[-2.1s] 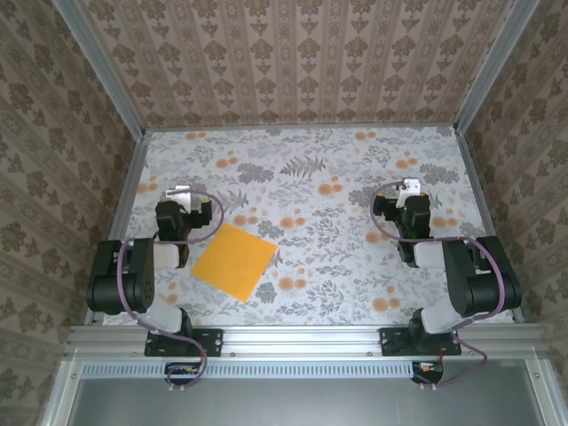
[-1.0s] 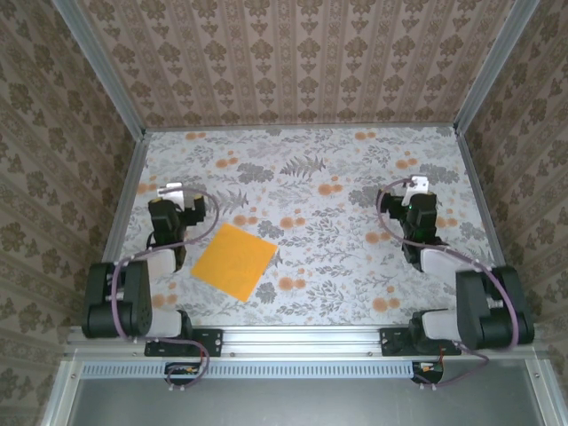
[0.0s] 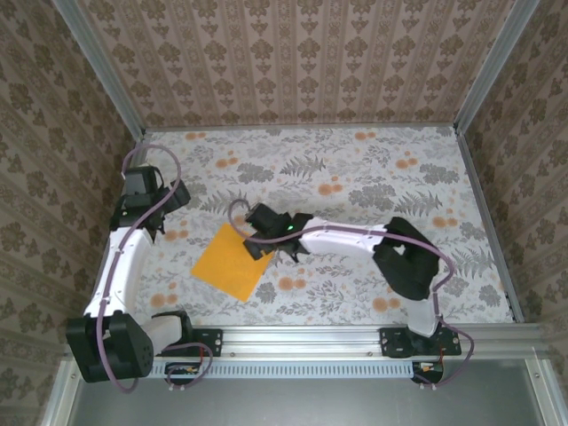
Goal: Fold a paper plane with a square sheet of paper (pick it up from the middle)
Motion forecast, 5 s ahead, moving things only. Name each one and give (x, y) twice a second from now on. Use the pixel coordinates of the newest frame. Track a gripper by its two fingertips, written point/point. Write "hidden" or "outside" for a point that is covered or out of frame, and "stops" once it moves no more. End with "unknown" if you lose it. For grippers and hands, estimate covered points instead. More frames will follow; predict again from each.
orange paper sheet: (234, 261) (234, 259) (288, 234) (322, 233) (322, 233) (322, 233) (322, 233) (319, 232) (304, 230) (292, 230) (295, 239)
robot's left gripper: (146, 205)/(177, 190) (147, 207)/(177, 193) (150, 207)/(180, 192) (167, 209)/(197, 196) (203, 214)/(229, 201) (209, 215)/(234, 200) (210, 216)/(234, 200) (210, 216)/(234, 201) (212, 220)/(235, 205) (231, 219)/(252, 205) (245, 225)/(263, 213)
robot's right gripper: (254, 243)/(280, 225) (250, 259)/(273, 239) (304, 238)/(333, 230) (317, 234)/(349, 228) (307, 238)/(335, 227) (312, 238)/(340, 229) (310, 238)/(337, 228) (310, 238)/(336, 228) (315, 236)/(331, 231) (287, 227)/(296, 230) (296, 238)/(314, 242)

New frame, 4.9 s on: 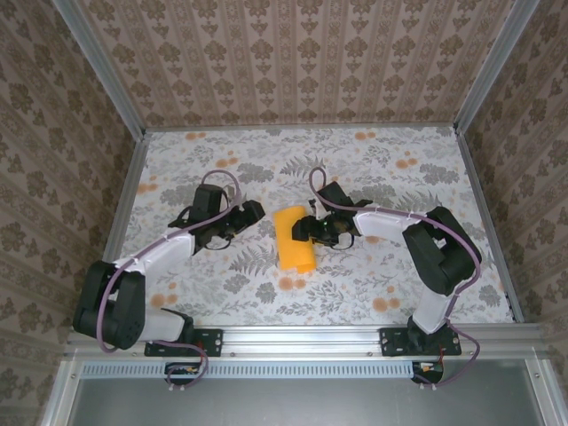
orange paper sheet: (294, 239) (302, 241) (307, 241) stops
robot's left gripper: (244, 225)/(262, 213) (258, 226)/(273, 217) (279, 228)/(292, 222) (278, 225)/(289, 219) (279, 226)/(288, 221) (279, 226)/(287, 222) (283, 226)/(289, 223) (289, 227)/(294, 224) (290, 227)/(295, 225) (290, 225)/(294, 224) (293, 230)/(297, 229)
robot's right gripper: (294, 237)/(311, 241) (304, 242)/(323, 243) (308, 241)/(325, 243) (311, 241)/(326, 243) stops

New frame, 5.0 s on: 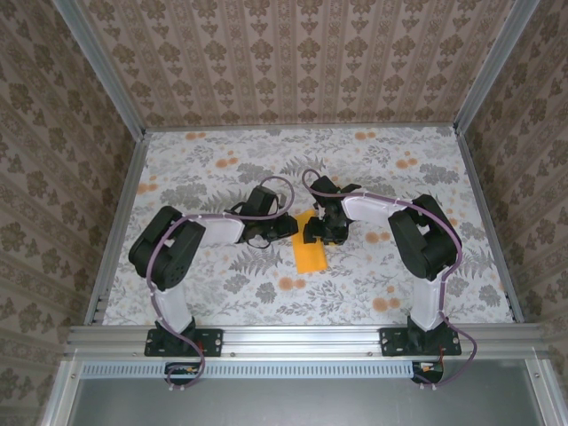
robot's right gripper: (311, 245)/(328, 246) (311, 245)/(328, 246) (313, 241)/(332, 243) (310, 231)/(314, 232) (308, 242)/(311, 242) (315, 244)/(317, 245) (312, 245)/(314, 246) (317, 258)/(319, 259) (322, 243)/(323, 244) (311, 229)/(311, 229) (323, 220)/(323, 220)

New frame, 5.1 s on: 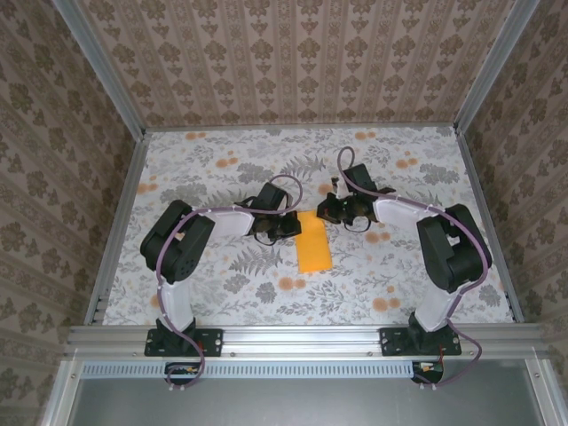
orange paper sheet: (311, 241) (311, 241) (311, 241) (311, 241) (311, 241) (311, 240) (306, 238) (288, 238) (284, 239) (284, 240) (296, 244)
robot's left gripper: (297, 233)/(298, 233) (297, 233)/(297, 233) (297, 233)/(297, 233) (297, 233)/(297, 233) (297, 233)/(297, 233) (297, 233)/(297, 233) (295, 231)/(300, 230) (257, 216)/(269, 212) (217, 231)/(240, 218) (218, 235)/(242, 221) (246, 238)/(265, 231)
robot's right gripper: (317, 216)/(317, 216) (309, 221)/(309, 221) (324, 211)/(324, 211) (323, 233)/(323, 233) (315, 248)/(315, 248) (327, 264)/(328, 264) (327, 264)/(328, 264) (295, 264)/(296, 265) (277, 232)/(279, 233) (282, 227)/(285, 227) (299, 229)/(303, 230)

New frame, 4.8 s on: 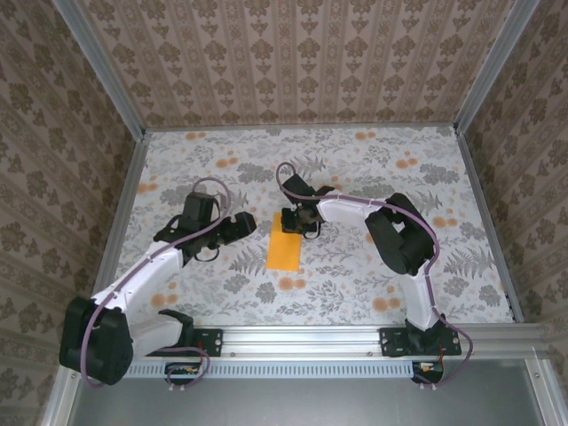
orange paper sheet: (285, 241) (313, 249) (313, 250) (312, 251) (300, 243) (298, 241) stops
robot's left gripper: (230, 234)/(252, 224) (270, 246)/(283, 242) (293, 253)/(299, 251) (291, 253)/(297, 252) (277, 243)/(283, 241) (277, 242)/(282, 240) (279, 240)/(284, 238) (295, 249)/(297, 249) (293, 253)/(294, 253) (292, 251)/(293, 250) (293, 246)/(294, 246)
robot's right gripper: (287, 229)/(291, 229) (327, 242)/(330, 244) (320, 244)/(321, 245) (317, 248)/(318, 249) (301, 238)/(303, 239) (305, 247)/(307, 248) (303, 247)/(304, 248) stops

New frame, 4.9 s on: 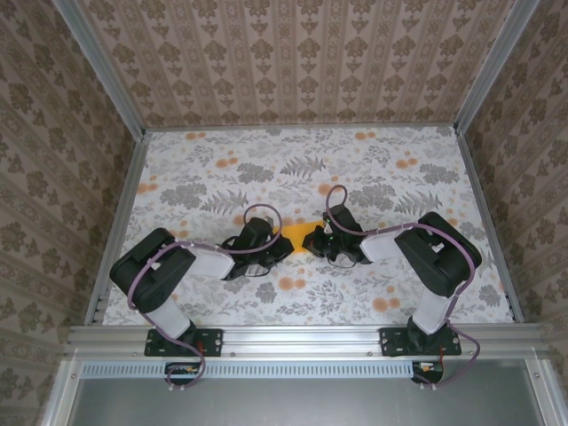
orange paper sheet: (299, 238) (301, 237) (304, 237) (307, 236) (307, 236) (307, 236) (307, 236) (307, 236) (299, 236) (288, 237) (280, 237)
robot's left gripper: (291, 248)/(292, 247) (294, 246)/(294, 245) (288, 247)/(289, 247) (288, 247)/(289, 247) (288, 247)/(289, 247) (288, 247)/(288, 247) (288, 247)/(288, 247) (288, 247)/(288, 247) (274, 251)/(275, 250) (263, 251)/(264, 251) (262, 250)/(263, 250)
robot's right gripper: (302, 246)/(302, 246) (302, 246)/(302, 246) (312, 244)/(312, 244) (334, 235)/(334, 235) (312, 247)/(312, 247) (336, 241)/(336, 241) (317, 235)/(317, 235) (310, 244)/(310, 244) (311, 244)/(311, 244) (313, 243)/(313, 243) (300, 233)/(300, 233)

